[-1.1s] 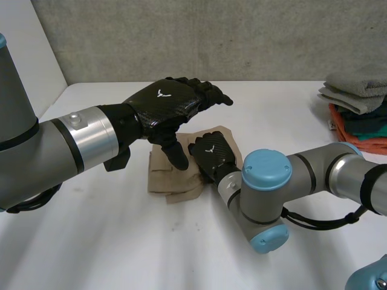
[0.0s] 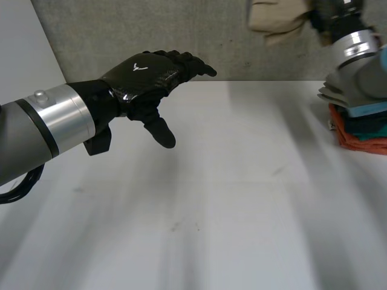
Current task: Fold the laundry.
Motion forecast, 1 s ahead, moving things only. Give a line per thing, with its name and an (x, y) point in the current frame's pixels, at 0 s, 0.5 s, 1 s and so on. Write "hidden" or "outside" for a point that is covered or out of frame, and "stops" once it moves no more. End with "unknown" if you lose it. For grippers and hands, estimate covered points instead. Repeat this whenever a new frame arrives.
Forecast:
folded tan garment: (302, 12) (371, 63) (366, 86)

